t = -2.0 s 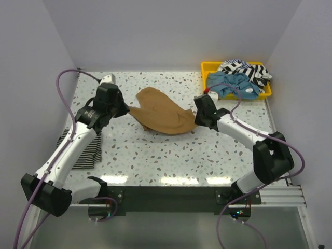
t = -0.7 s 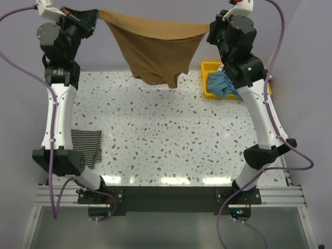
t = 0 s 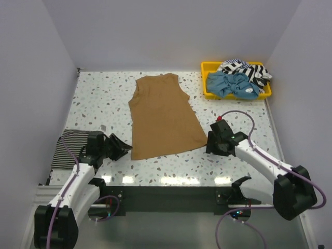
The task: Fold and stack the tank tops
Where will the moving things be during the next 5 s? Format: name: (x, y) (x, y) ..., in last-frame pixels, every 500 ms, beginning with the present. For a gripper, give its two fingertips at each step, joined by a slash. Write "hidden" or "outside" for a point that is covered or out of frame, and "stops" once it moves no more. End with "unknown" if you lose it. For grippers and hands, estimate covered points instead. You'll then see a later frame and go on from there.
brown tank top: (163, 118) (163, 118) (163, 118) (163, 118) (163, 118) (166, 115) (167, 114) (164, 115) (157, 118) (158, 113) (161, 107)
robot's left gripper: (127, 152)/(131, 147) (126, 151)/(131, 147) (132, 150)/(137, 149) (132, 154)/(136, 154) (135, 152)/(135, 152) (140, 132)/(140, 132) (140, 121)/(140, 121) (144, 98)/(144, 98) (149, 85)/(149, 85) (152, 78)/(152, 78) (162, 66)/(162, 66)
robot's right gripper: (207, 152)/(217, 153) (208, 146)/(215, 148) (207, 144)/(214, 146) (207, 143)/(214, 146) (207, 144)/(214, 146) (206, 145)/(215, 148) (208, 145)/(212, 147) (200, 144)/(207, 146) (172, 151)/(179, 154) (150, 146)/(153, 150) (148, 139)/(150, 145)

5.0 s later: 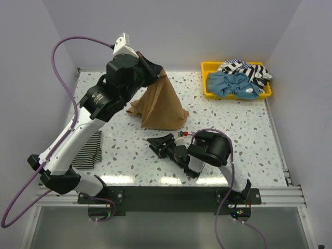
brown tank top: (160, 106) (176, 114) (168, 123) (159, 128) (156, 129) (156, 129) (156, 129) (156, 129) (156, 129) (156, 129) (158, 131)
robot's left gripper: (161, 67)/(161, 67) (183, 67)/(183, 67) (142, 81)/(142, 81) (115, 121)/(115, 121) (111, 125)/(111, 125) (113, 124)/(113, 124) (114, 124)/(114, 124) (114, 124)/(114, 124) (114, 125)/(114, 125) (114, 125)/(114, 125) (113, 121)/(113, 121)
robot's right gripper: (148, 140)/(150, 145) (166, 138)/(169, 144) (183, 136)/(185, 143) (176, 141)/(181, 144) (166, 138)/(170, 139) (169, 141)/(173, 141) (167, 141)/(172, 140) (168, 139)/(172, 138) (167, 140)/(171, 139) (168, 145)/(171, 144) (174, 138)/(174, 138)

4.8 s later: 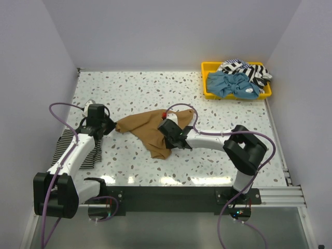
brown tank top: (156, 129) (161, 133) (166, 137) (170, 145) (170, 145) (170, 145) (170, 144) (168, 143) (167, 143) (167, 143) (165, 138)
robot's left gripper: (115, 125)/(115, 125) (110, 107)/(110, 107) (111, 115)/(111, 115) (118, 141)/(118, 141) (118, 141)/(118, 141) (118, 141)/(118, 141) (117, 139)/(117, 139) (118, 133)/(118, 133) (118, 130)/(118, 130) stops
robot's right gripper: (169, 144)/(169, 144) (180, 122)/(180, 122) (195, 139)/(195, 139) (198, 158)/(203, 158) (195, 159)/(201, 159) (197, 162)/(198, 162) (197, 164)/(200, 165) (192, 162)/(197, 162) (186, 164)/(192, 163) (184, 166)/(188, 165) (187, 167)/(187, 167)

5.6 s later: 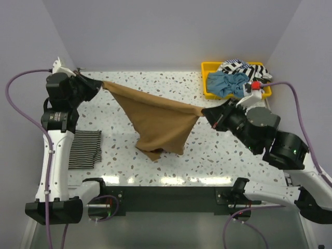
brown tank top: (157, 120) (159, 83) (161, 46) (167, 84) (174, 129) (176, 135) (176, 135) (176, 135) (176, 135) (176, 135) (171, 131)
robot's left gripper: (101, 82)/(101, 82) (107, 48)/(107, 48) (98, 8)/(98, 8) (121, 115)/(121, 115) (122, 150)/(122, 150) (119, 154)/(123, 148) (140, 111)/(145, 109) (141, 110)/(147, 109) (140, 111)/(148, 110) (144, 113)/(150, 113) (144, 109)/(145, 109)
robot's right gripper: (202, 109)/(202, 109) (210, 58)/(210, 58) (211, 18)/(211, 18) (207, 134)/(207, 134) (211, 165)/(211, 165) (213, 167)/(220, 172) (212, 130)/(218, 133) (213, 114)/(218, 115) (213, 116)/(217, 117) (210, 116)/(214, 117) (211, 118)/(211, 118)

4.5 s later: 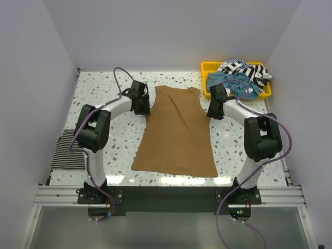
brown tank top: (176, 135) (171, 131) (166, 128) (163, 128) (164, 128) (166, 129) (168, 129) (168, 129) (168, 129) (168, 129) (171, 130)
robot's left gripper: (144, 113)/(150, 113) (143, 109)/(144, 109) (132, 108)/(133, 108) (132, 109)/(132, 109) (131, 108)/(132, 108) (132, 109)/(134, 108) (133, 109)/(133, 109) (133, 109)/(133, 109) (133, 109)/(133, 109) (133, 108)/(133, 108) (133, 113)/(133, 113)
robot's right gripper: (210, 117)/(214, 118) (211, 117)/(211, 118) (203, 110)/(207, 111) (152, 140)/(154, 139) (163, 153)/(166, 152) (167, 155)/(172, 153) (135, 157)/(140, 154) (128, 165)/(132, 162) (127, 165)/(131, 162) (132, 165)/(132, 165) (146, 166)/(146, 166)

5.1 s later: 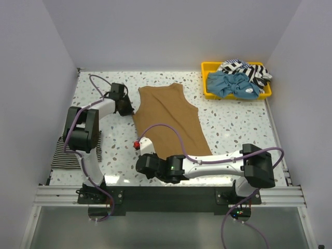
brown tank top: (172, 130) (168, 130) (156, 131) (158, 132) (160, 133) (163, 134) stops
robot's left gripper: (133, 113)/(133, 113) (130, 111)/(130, 111) (120, 109)/(120, 109) (135, 102)/(135, 102) (147, 108)/(147, 108) (149, 110)/(149, 110) (147, 106)/(154, 105) (125, 94)/(130, 92) (133, 112)/(139, 109) (134, 111)/(140, 109) (136, 110)/(140, 108)
robot's right gripper: (145, 167)/(145, 167) (138, 175)/(138, 175) (123, 173)/(123, 173) (142, 169)/(142, 169) (156, 172)/(156, 172) (161, 174)/(161, 174) (163, 173)/(169, 171) (137, 169)/(142, 166) (134, 174)/(138, 171) (140, 173)/(143, 171) (141, 174)/(144, 172)

